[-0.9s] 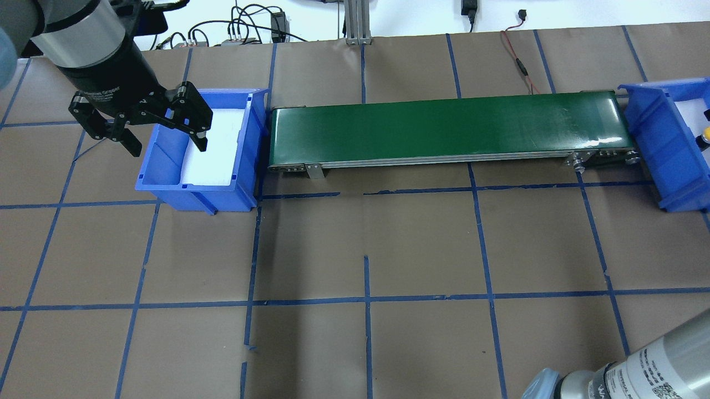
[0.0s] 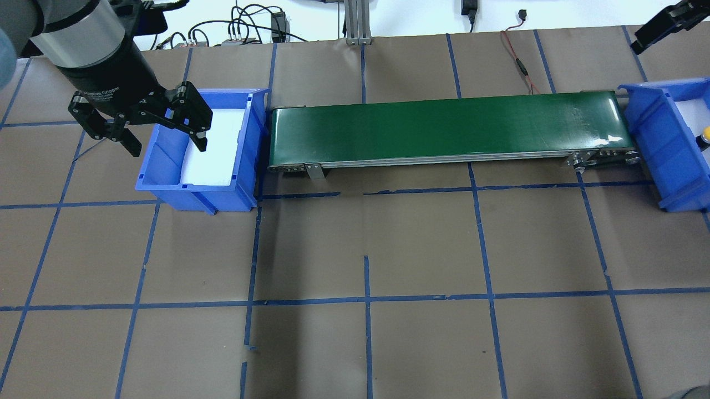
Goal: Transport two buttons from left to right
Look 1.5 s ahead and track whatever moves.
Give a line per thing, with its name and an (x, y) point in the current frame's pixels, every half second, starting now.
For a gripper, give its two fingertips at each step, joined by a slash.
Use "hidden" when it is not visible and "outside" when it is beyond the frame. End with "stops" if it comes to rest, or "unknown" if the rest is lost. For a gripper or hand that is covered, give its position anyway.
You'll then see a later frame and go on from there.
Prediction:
robot's right gripper: (638, 48)/(684, 26) (567, 67)/(619, 58) (524, 79)/(581, 72) (500, 84)/(558, 79)

